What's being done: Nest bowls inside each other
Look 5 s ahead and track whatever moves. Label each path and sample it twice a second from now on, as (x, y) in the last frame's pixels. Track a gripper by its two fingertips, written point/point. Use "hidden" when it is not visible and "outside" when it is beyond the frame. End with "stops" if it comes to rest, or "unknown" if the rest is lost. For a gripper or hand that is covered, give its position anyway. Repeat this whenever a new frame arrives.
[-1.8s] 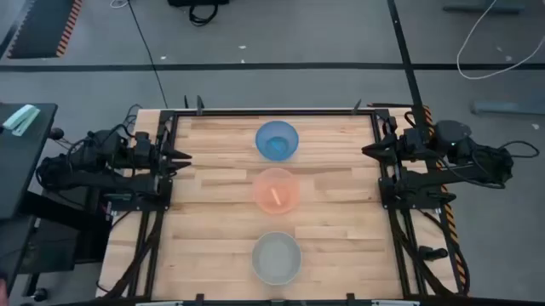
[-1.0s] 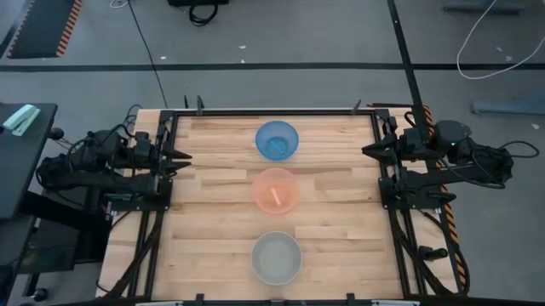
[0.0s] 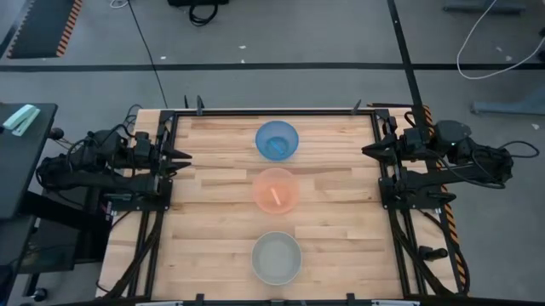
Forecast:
translucent blue bowl: (277, 141) (277, 141) (277, 141) (277, 141) (277, 141) (277, 141) (277, 141) (278, 142) (279, 144) (280, 146) (279, 163)
robot's left gripper: (192, 157)/(192, 162) (191, 155)/(190, 161) (198, 151)/(198, 155) (226, 160)/(226, 163) (227, 149)/(228, 153) (227, 140)/(229, 144) (231, 141)/(233, 144) (232, 141)/(233, 145) (232, 142)/(233, 145) (230, 143)/(232, 146) (222, 142)/(224, 145)
robot's right gripper: (361, 153)/(361, 150) (361, 153)/(360, 150) (347, 156)/(347, 154) (321, 150)/(323, 145) (307, 136)/(311, 131) (299, 132)/(304, 128) (297, 136)/(302, 133) (293, 139)/(298, 135) (295, 137)/(297, 136) (298, 135)/(298, 135) (287, 149)/(287, 149)

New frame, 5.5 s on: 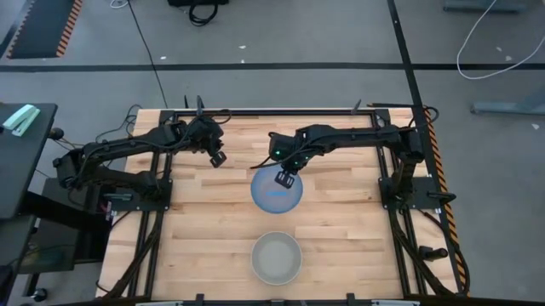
translucent blue bowl: (277, 189) (278, 188) (279, 191) (277, 193) (280, 190) (281, 189) (281, 189) (283, 188) (286, 188) stops
translucent orange bowl: (276, 191) (277, 190) (279, 191) (277, 193) (280, 190) (281, 190) (281, 190) (282, 189) (286, 189) stops
robot's right gripper: (286, 169)/(286, 169) (286, 171)/(286, 171) (289, 174)/(289, 174) (284, 177)/(285, 174) (292, 174)/(295, 169) (292, 175)/(295, 170) (292, 177)/(295, 171) (293, 172)/(296, 167) (298, 180)/(301, 175) stops

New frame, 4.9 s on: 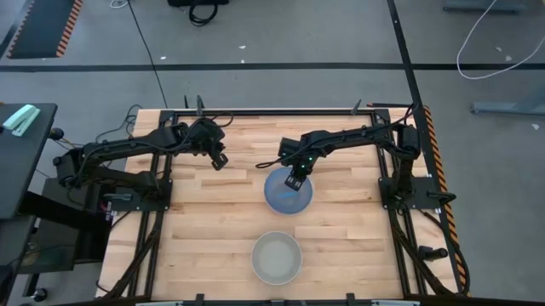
translucent blue bowl: (288, 190) (285, 193) (282, 197) (287, 229) (288, 252) (286, 259) (282, 254) (279, 233) (281, 209) (282, 199) (280, 197)
translucent orange bowl: (288, 190) (285, 194) (282, 197) (287, 230) (288, 252) (286, 259) (282, 254) (279, 233) (281, 210) (282, 200) (280, 198)
grey bowl: (276, 258) (276, 258) (276, 258) (276, 258) (276, 258) (279, 259) (281, 252) (279, 233) (281, 211) (282, 200) (280, 199)
robot's right gripper: (297, 180)/(298, 178) (296, 173)/(297, 171) (291, 177)/(292, 175) (292, 213)/(293, 210) (293, 232)/(294, 230) (287, 241)/(287, 238) (284, 240)/(284, 238) (282, 214)/(282, 212) (287, 192)/(287, 190) (290, 187)/(291, 185) (288, 184)/(291, 177)

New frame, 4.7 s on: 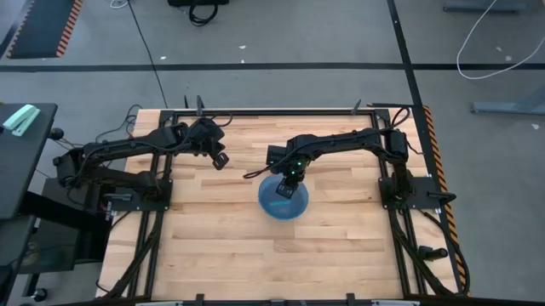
robot's left gripper: (224, 147)/(224, 148) (224, 147)/(224, 147) (224, 147)/(224, 147) (223, 147)/(224, 148) (227, 147)/(227, 147) (247, 155)/(247, 155) (248, 159)/(248, 159) (247, 159)/(248, 159) (252, 163)/(252, 164) (255, 177)/(255, 177) (238, 169)/(238, 170)
robot's right gripper: (290, 189)/(293, 184) (284, 184)/(288, 177) (287, 179)/(290, 172) (291, 174)/(295, 167) (288, 175)/(290, 168) (290, 178)/(290, 178) (291, 171)/(291, 171) (293, 170)/(293, 170) (291, 178)/(291, 178) (297, 197)/(297, 197) (317, 209)/(317, 209)

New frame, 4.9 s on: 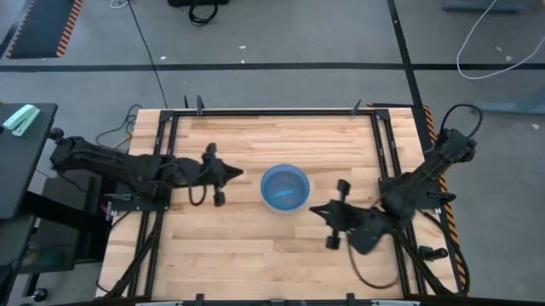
robot's left gripper: (243, 171)/(243, 172) (224, 166)/(224, 166) (223, 167)/(223, 168) (226, 188)/(225, 189) (221, 190)/(221, 191) (222, 192)/(221, 194) (225, 191)/(225, 193) (220, 164)/(219, 165) (196, 147)/(196, 149) (193, 150)/(193, 151) (204, 156)/(204, 157)
robot's right gripper: (310, 209)/(310, 209) (334, 234)/(334, 234) (341, 249)/(341, 248) (364, 294)/(363, 293) (379, 259)/(378, 258) (387, 232)/(386, 231) (384, 222)/(383, 221) (373, 210)/(372, 209) (372, 191)/(372, 190) (373, 190)/(372, 189) (365, 196)/(364, 195)

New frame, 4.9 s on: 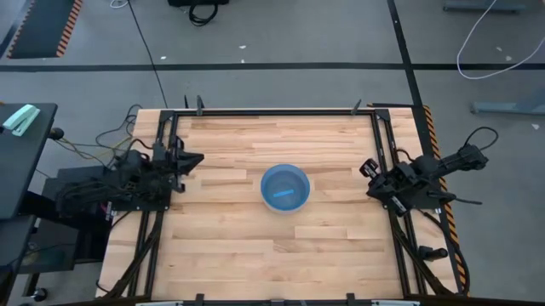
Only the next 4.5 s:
robot's left gripper: (203, 155)/(203, 157) (206, 156)/(207, 158) (210, 161)/(210, 162) stops
robot's right gripper: (367, 194)/(367, 193) (357, 204)/(356, 203) (351, 204)/(351, 203) (343, 192)/(343, 191) (338, 186)/(338, 185) stops

